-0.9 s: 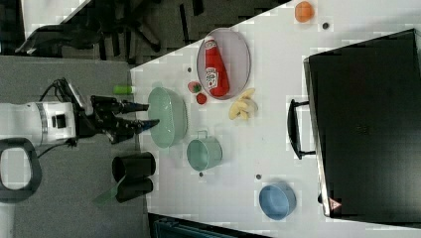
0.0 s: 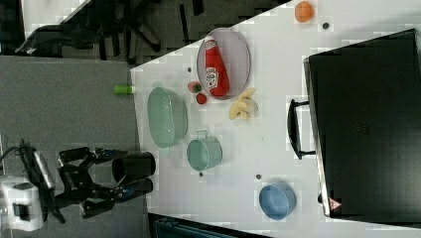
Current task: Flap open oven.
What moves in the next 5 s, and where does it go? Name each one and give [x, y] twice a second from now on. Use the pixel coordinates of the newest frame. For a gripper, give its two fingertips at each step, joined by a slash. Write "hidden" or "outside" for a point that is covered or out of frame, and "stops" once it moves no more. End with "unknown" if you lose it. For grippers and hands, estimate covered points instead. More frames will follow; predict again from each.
oven door with black handle: [310, 130] [310, 130] [310, 130] [310, 130] [310, 130] [310, 130] [310, 130] [309, 129] [304, 128] [298, 127] [297, 126]
black two-finger gripper: [145, 186]/[126, 154] [159, 175]/[151, 161] [192, 165]/[188, 159] [237, 156]/[232, 152] [267, 150]/[262, 147] [297, 144]/[293, 142] [310, 138]/[305, 137] [308, 133]/[303, 133] [297, 133]/[293, 132] [287, 132]/[283, 131] [284, 133]/[280, 132]

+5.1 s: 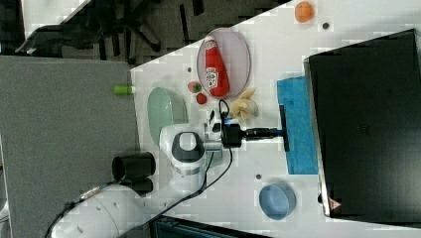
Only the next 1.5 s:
black two-finger gripper: [284, 133]/[281, 132] [265, 132]/[262, 130] [212, 134]/[209, 129] [159, 135]/[155, 129]

